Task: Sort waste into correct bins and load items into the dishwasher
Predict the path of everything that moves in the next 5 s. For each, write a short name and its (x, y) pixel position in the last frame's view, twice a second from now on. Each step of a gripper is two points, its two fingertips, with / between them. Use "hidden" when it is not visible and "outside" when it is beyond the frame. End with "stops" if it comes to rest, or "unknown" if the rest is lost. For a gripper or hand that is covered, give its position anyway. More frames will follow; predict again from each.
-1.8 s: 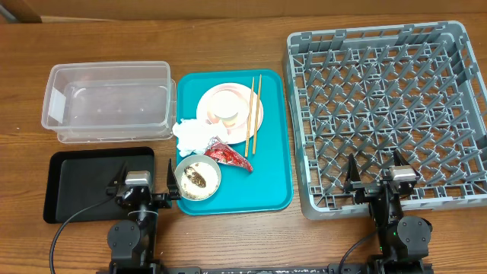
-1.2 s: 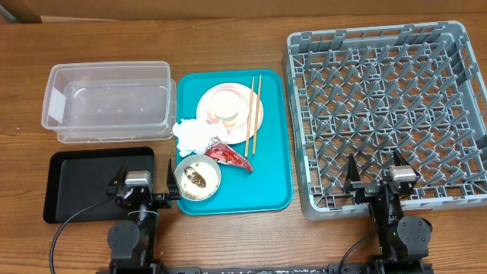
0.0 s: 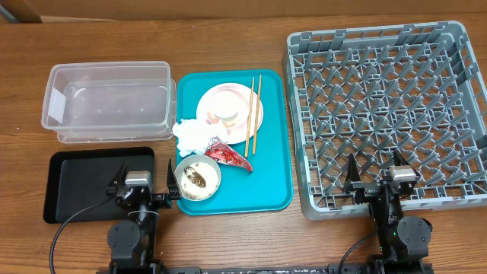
robot's left gripper: (128, 162)/(169, 161) (128, 162)/(169, 161) (128, 161)/(170, 160) (136, 157)/(177, 160) (153, 156)/(193, 165) (177, 113)/(207, 109) (224, 137)/(229, 136) (233, 148)/(256, 146) (230, 155)/(248, 146) (233, 165)/(248, 157) (239, 166)/(242, 164)

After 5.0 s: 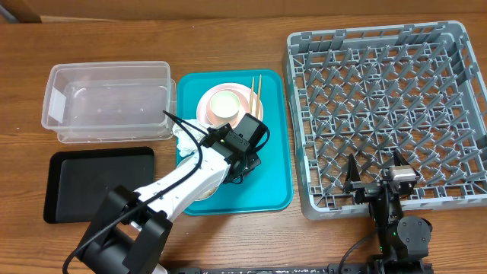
robot's left gripper: (239, 166)/(242, 164) (235, 133)/(235, 133) (151, 100)/(152, 99) (116, 123)/(127, 108) (127, 116)/(148, 95) (167, 116)/(185, 103) (206, 126)/(224, 120) (206, 134)/(227, 132) (207, 141)/(228, 139) (212, 145)/(227, 143) (215, 144)/(224, 143)

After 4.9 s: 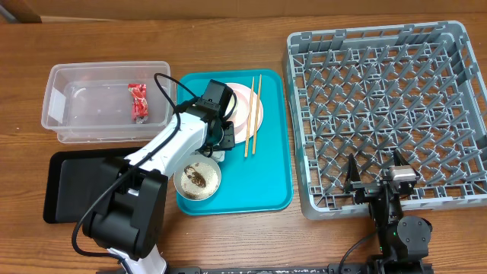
crumpled white napkin: (202, 139) (203, 140) (203, 141) (201, 140) (189, 111) (163, 79) (104, 71) (88, 82) (109, 93) (120, 103) (122, 107)
robot's left gripper: (214, 144)/(226, 143) (215, 143)/(224, 143) (216, 146)/(220, 145) (216, 148)/(216, 148) (212, 128)/(212, 128) (167, 97)/(167, 97) (104, 91)/(104, 91) (95, 100)/(96, 99) (110, 105)/(110, 105) (111, 112)/(127, 106) (131, 112)/(144, 106)

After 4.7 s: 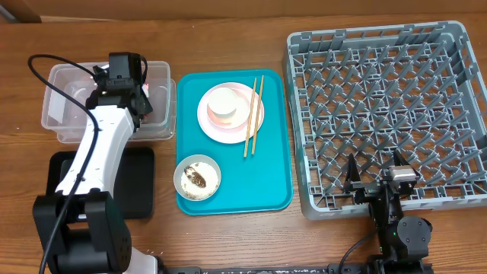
small grey bowl: (197, 177) (197, 177) (197, 177) (197, 177) (197, 177) (197, 177) (197, 177) (197, 177) (196, 177) (196, 175) (190, 164)
white rice: (198, 180) (198, 180) (198, 180) (198, 180) (198, 180) (198, 180) (198, 180) (198, 180) (198, 180) (197, 178) (192, 168)
brown food scrap: (196, 177) (196, 177) (196, 177) (196, 177) (196, 177) (196, 177) (196, 177) (196, 177) (196, 177) (196, 176) (191, 166)
robot's left gripper: (117, 113)/(131, 107) (154, 113)/(168, 108) (221, 144)/(230, 145) (226, 162)/(227, 162) (222, 166)/(225, 166) (220, 165)/(224, 165) (219, 168)/(224, 168) (216, 175)/(222, 175) (217, 177)/(221, 177) (219, 176)/(219, 176) (218, 162)/(218, 162)

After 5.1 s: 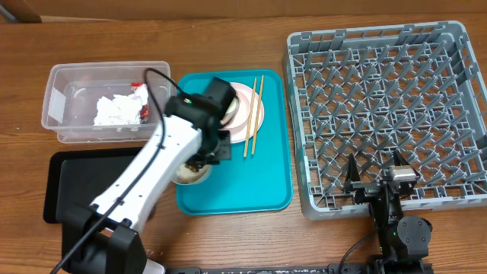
small grey bowl: (189, 161) (166, 161) (142, 161) (141, 165) (151, 162) (142, 156) (129, 151) (122, 149) (134, 144) (137, 142) (129, 145)
white rice: (190, 166) (167, 166) (143, 165) (140, 169) (149, 166) (138, 162) (123, 160) (115, 171) (119, 175) (122, 177) (124, 178)
brown food scrap: (190, 164) (167, 163) (143, 162) (140, 169) (149, 166) (140, 162) (125, 159) (113, 162) (102, 170) (95, 174) (95, 174)
black rectangular tray: (100, 184) (100, 184) (100, 184) (105, 183) (115, 180) stops
robot's left gripper: (211, 160)/(212, 160) (185, 153)/(185, 153) (153, 147)/(153, 147) (153, 152)/(153, 152) (162, 147)/(162, 147) (142, 141)/(142, 141) (122, 134)/(122, 134) (109, 134)/(109, 134) (129, 130)/(129, 130) (136, 131)/(136, 131) (132, 136)/(132, 136)

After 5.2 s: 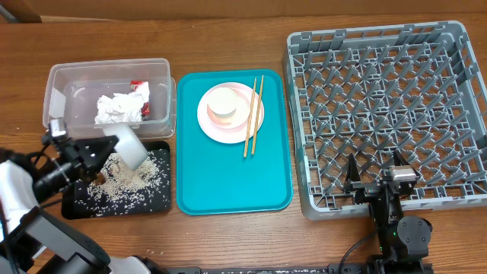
small grey bowl: (126, 146) (125, 149) (126, 148) (130, 143) (147, 134) (182, 127) (216, 137) (227, 147) (224, 155) (221, 161) (221, 161)
robot's left gripper: (117, 138)/(117, 138) (114, 141)/(114, 141) (114, 140)/(114, 140) (116, 138)/(116, 138) (139, 123)/(139, 123) (190, 119)/(190, 118) (239, 137)/(239, 137) (247, 148)/(247, 148) (245, 158)/(247, 158) (239, 161)/(241, 162) (228, 107)/(242, 108)

